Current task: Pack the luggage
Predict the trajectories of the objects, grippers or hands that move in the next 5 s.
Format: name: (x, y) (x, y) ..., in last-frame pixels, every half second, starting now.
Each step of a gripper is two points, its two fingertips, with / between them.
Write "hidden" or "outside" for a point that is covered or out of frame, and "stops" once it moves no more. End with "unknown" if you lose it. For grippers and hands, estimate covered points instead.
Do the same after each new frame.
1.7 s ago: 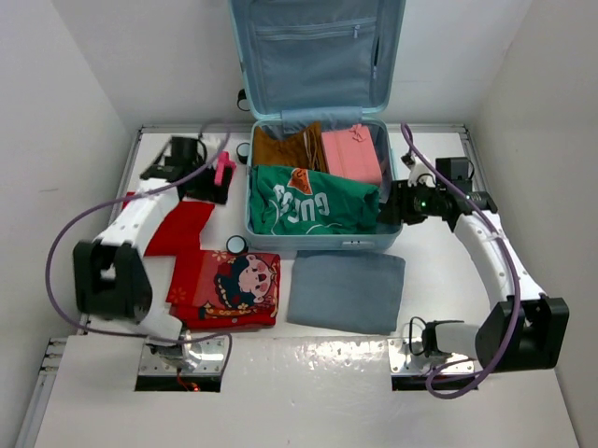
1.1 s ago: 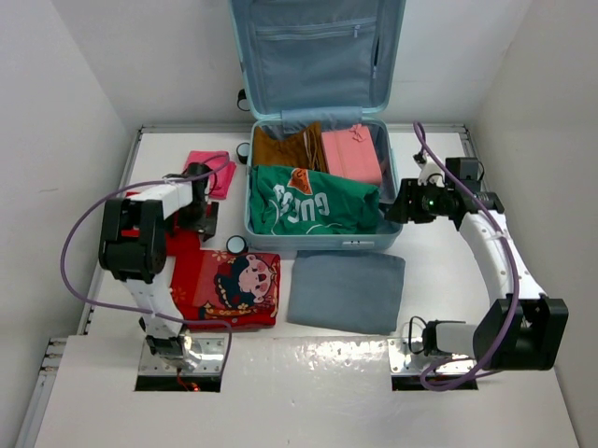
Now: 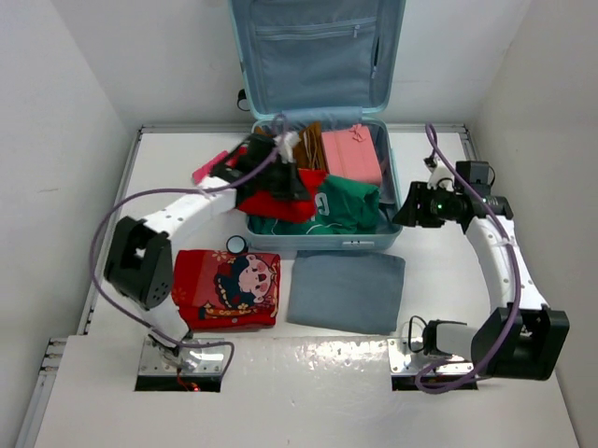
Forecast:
plain red cloth: (278, 189) (300, 196) (322, 204) (336, 208) stops
red cartoon-print cloth: (224, 289) (224, 289) (224, 289) (224, 289) (224, 289) (225, 291) (226, 295) (250, 260) (315, 239) (334, 181) (283, 148)
robot's left gripper: (311, 197)/(311, 197) (367, 215)/(368, 215) (358, 210)/(382, 214) (248, 120)/(269, 144) (206, 228)/(210, 250) (227, 241)/(224, 263) (228, 275)/(220, 294) (240, 247)/(240, 251) (307, 222)/(305, 227) (319, 152)/(321, 153) (264, 150)/(267, 149)

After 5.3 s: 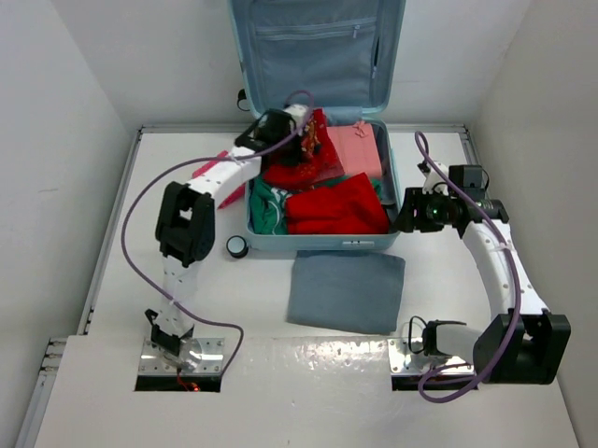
bright pink cloth: (221, 178) (221, 178) (221, 178) (222, 179) (222, 181) (228, 173) (279, 105) (292, 143) stops
robot's left gripper: (298, 159)/(301, 160) (280, 172)/(297, 179) (242, 117)/(269, 127) (208, 176)/(234, 180) (215, 188)/(228, 189) (218, 181)/(219, 181) (286, 115)/(286, 116) (286, 155)/(297, 163) (267, 134)/(291, 150) (271, 231)/(284, 257) (271, 264)/(294, 273)
robot's right gripper: (394, 225)/(408, 224) (394, 223)/(408, 222) (391, 218)/(406, 217) (392, 213)/(408, 212) (393, 213)/(408, 213) (394, 213)/(408, 212) (396, 218)/(409, 217) (397, 218)/(410, 217) (384, 238)/(399, 230) (394, 269)/(411, 266) (385, 291)/(407, 305)

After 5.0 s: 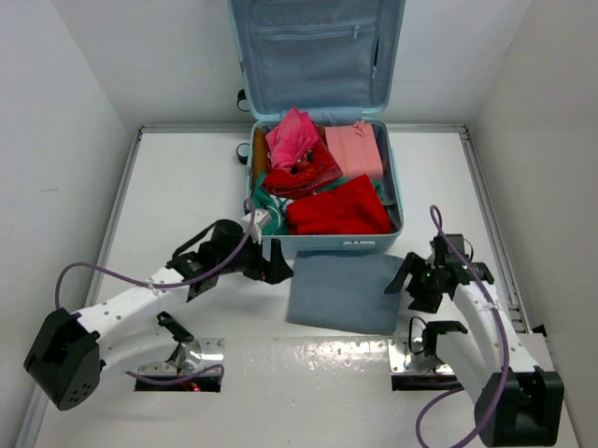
light blue suitcase: (320, 131) (320, 131) (320, 131) (320, 131) (320, 131) (320, 131) (320, 131) (320, 131) (320, 131) (320, 134) (327, 157)
grey-blue folded cloth: (346, 292) (346, 292) (346, 292) (350, 297) (348, 229) (334, 160) (320, 174) (320, 175) (320, 175) (320, 176) (320, 182)
robot's left gripper: (271, 264)/(294, 273) (274, 300)/(298, 301) (305, 298)/(326, 298) (326, 308)/(326, 308) (350, 254)/(350, 254) (307, 157)/(307, 157) (266, 176)/(288, 185) (203, 39)/(230, 47) (240, 73)/(257, 76) (251, 73)/(251, 73) (231, 101)/(251, 127)
robot's right gripper: (385, 291)/(407, 305) (376, 288)/(393, 304) (375, 283)/(384, 294) (367, 298)/(367, 298) (362, 237)/(362, 237) (356, 165)/(356, 165) (345, 178)/(357, 179) (401, 118)/(424, 122) (439, 127)/(464, 135) (433, 135)/(457, 139) (445, 158)/(467, 165)

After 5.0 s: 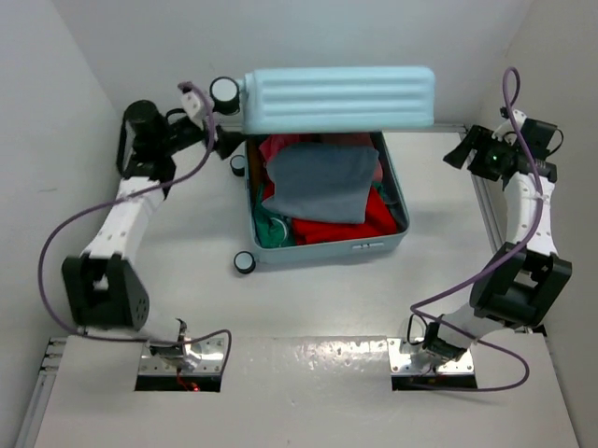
light blue suitcase: (327, 159) (315, 179) (315, 179) (317, 179) (323, 178) (324, 177) (325, 177) (328, 176) (328, 172) (307, 168) (298, 161)
robot's left gripper: (228, 103)/(248, 132) (196, 169)/(211, 204) (187, 156)/(199, 179) (231, 176)/(236, 197) (246, 176)/(249, 199) (203, 153)/(221, 163) (246, 181)/(246, 181) (264, 141)/(264, 141) (246, 131)/(253, 124) (152, 187)/(160, 178) (213, 220)/(216, 215)
robot's right gripper: (447, 158)/(468, 166) (447, 166)/(465, 176) (415, 175)/(430, 180) (393, 189)/(409, 192) (407, 178)/(425, 179) (427, 182)/(440, 190) (418, 205)/(420, 208) (404, 231)/(405, 232) (400, 235)/(401, 237) (360, 237)/(361, 239) (384, 210)/(385, 212)

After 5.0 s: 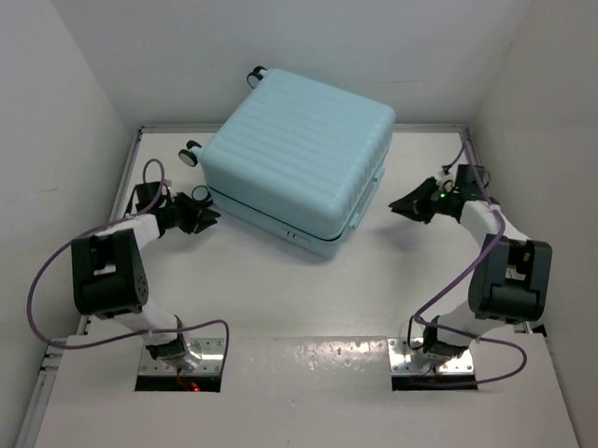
light blue suitcase: (298, 161) (300, 155) (300, 154) (298, 152) (294, 163) (299, 172) (303, 176) (306, 175) (278, 179) (275, 179) (296, 180)
robot's left gripper: (216, 219)/(219, 214) (209, 186)/(212, 178) (193, 193)/(199, 182) (195, 193)/(202, 182) (193, 213)/(199, 201) (194, 213)/(199, 202) (226, 160)/(229, 153) (201, 170)/(207, 156) (190, 216)/(195, 201) (215, 162)/(216, 152) (259, 142)/(261, 133)
robot's right gripper: (389, 206)/(390, 209) (399, 168)/(403, 174) (374, 180)/(376, 185) (374, 173)/(375, 178) (365, 200)/(366, 204) (401, 217)/(405, 223) (423, 207)/(427, 215) (380, 189)/(384, 197) (340, 230)/(344, 237) (391, 203)/(397, 210) (395, 215)/(402, 220)

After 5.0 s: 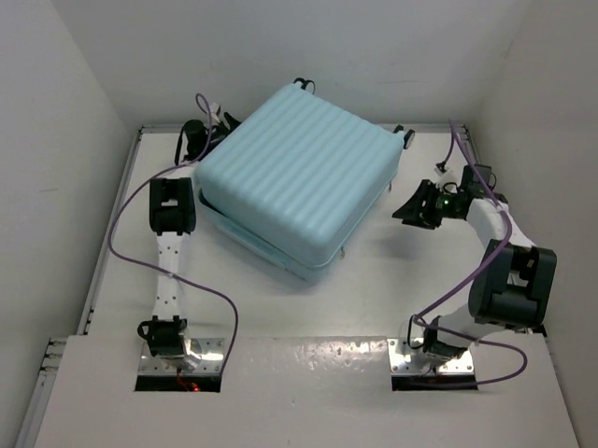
light blue suitcase: (298, 180) (293, 176) (283, 172) (283, 171) (282, 168) (268, 165) (266, 165) (266, 165) (266, 165) (261, 161) (259, 158)
robot's left gripper: (259, 142)/(261, 133) (127, 136)/(136, 116) (207, 242)/(219, 227) (244, 244)/(253, 231) (245, 232)/(248, 226) (199, 211)/(202, 208) (200, 212)/(202, 209) (200, 212)/(202, 209) (199, 212)/(202, 209) (191, 201)/(193, 198) (188, 192)/(189, 189)
robot's right gripper: (394, 215)/(402, 220) (366, 203)/(374, 205) (361, 183)/(369, 184) (401, 182)/(410, 185) (405, 186)/(413, 189) (380, 195)/(388, 195) (346, 205)/(357, 202) (346, 195)/(355, 192) (348, 192)/(348, 192) (357, 181)/(358, 181) (340, 156)/(340, 156)

